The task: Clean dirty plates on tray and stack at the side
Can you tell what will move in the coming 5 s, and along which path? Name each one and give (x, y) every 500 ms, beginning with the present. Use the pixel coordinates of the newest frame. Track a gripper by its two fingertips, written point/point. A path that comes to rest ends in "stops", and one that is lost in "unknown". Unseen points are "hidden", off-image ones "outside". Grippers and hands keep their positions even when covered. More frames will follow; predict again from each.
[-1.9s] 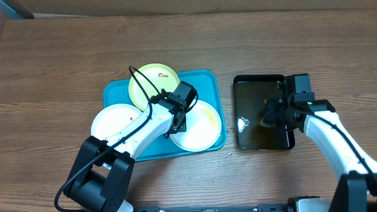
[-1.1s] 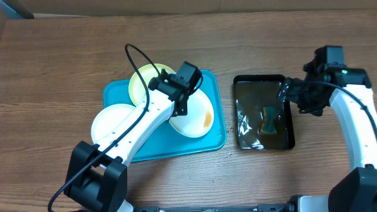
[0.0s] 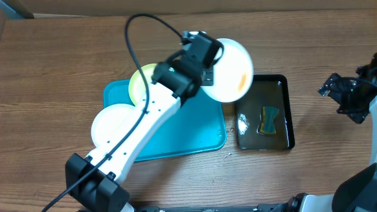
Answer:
white plate: (226, 70) (251, 79) (260, 82) (258, 78) (253, 78) (215, 88) (167, 96) (132, 103) (134, 107) stops
yellow plate: (154, 88) (154, 88) (154, 88) (154, 88) (154, 88) (152, 88) (148, 88) stops
robot's left gripper: (199, 69)/(199, 69) (222, 74)/(222, 74) (253, 74)/(253, 74) (253, 67)/(253, 67) (246, 69)/(246, 69) (215, 66)/(215, 66) (118, 66)/(118, 66) (53, 89)/(53, 89) (61, 87)/(62, 85) (75, 90)/(84, 81) (90, 105)/(112, 91)

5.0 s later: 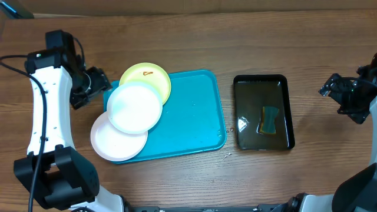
robot's left gripper: (89, 103)/(111, 90) (97, 117)/(120, 104) (96, 118)/(121, 103) (96, 118)/(121, 103) (97, 118)/(122, 103) (97, 118)/(122, 103) (97, 118)/(122, 103) (97, 118)/(123, 103) (106, 116)/(131, 104) (110, 116)/(136, 107) (103, 125)/(120, 116)

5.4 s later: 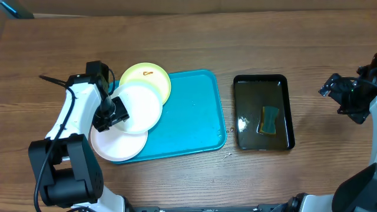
white plate: (134, 107) (134, 107) (134, 107) (137, 109) (140, 104) (135, 88) (96, 75) (58, 88) (68, 98) (75, 94) (76, 98)
robot's left gripper: (108, 128)/(122, 120) (110, 130)/(122, 124) (111, 129)/(122, 123) (115, 126)/(118, 124) (121, 125)/(121, 125) (122, 105)/(122, 105) (78, 97)/(78, 97) (43, 112)/(43, 112) (52, 119)/(52, 119) (62, 117)/(62, 116) (54, 119)/(69, 99)

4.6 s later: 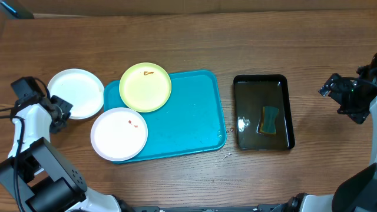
robot's left gripper: (63, 116)/(64, 113) (49, 114)/(65, 94) (53, 100)/(54, 99) (73, 96)/(89, 75) stops
robot's right gripper: (320, 90)/(345, 109) (320, 90)/(345, 109) (320, 90)/(345, 109) (320, 90)/(345, 109) (323, 84)/(348, 103) (325, 68)/(349, 86) (278, 75)/(293, 82) (243, 57)/(258, 57) (223, 56)/(233, 55) (190, 67)/(200, 62) (188, 64)/(195, 61)

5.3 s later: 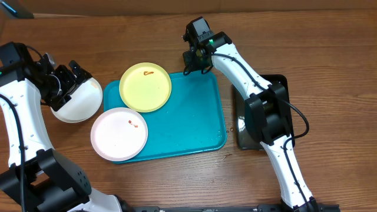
yellow plate: (145, 87) (145, 87) (145, 87) (147, 88) (147, 88) (147, 88) (147, 88) (147, 87) (153, 82) (158, 79) (158, 79)
pale pink plate: (119, 134) (119, 134) (119, 134) (118, 134) (117, 133) (117, 133) (117, 133) (119, 132) (123, 126) (126, 121) (126, 120)
teal tray: (164, 116) (164, 116) (164, 116) (164, 118) (163, 118) (163, 118) (163, 118) (165, 116) (169, 112) (172, 110) (172, 110)
robot's right gripper: (192, 64)/(194, 64) (192, 64)/(193, 64) (191, 62)/(191, 62) (198, 71)/(198, 71) (214, 70)/(214, 70) (213, 72)/(223, 71) (214, 82)/(219, 81) (215, 81)/(216, 81) (223, 80)/(224, 80) (227, 80)/(234, 78) (212, 59)/(227, 57)

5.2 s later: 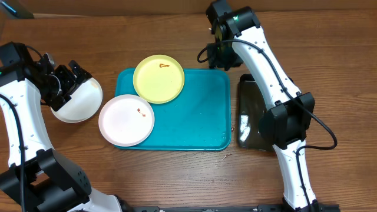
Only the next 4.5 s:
robot's right gripper: (214, 66)/(227, 66) (244, 74)/(248, 74) (239, 81)/(248, 83) (233, 87)/(240, 88) (226, 86)/(232, 88) (233, 88)/(242, 91) (249, 85)/(259, 88) (256, 115)/(256, 115) (244, 134)/(244, 134) (237, 138)/(237, 138)

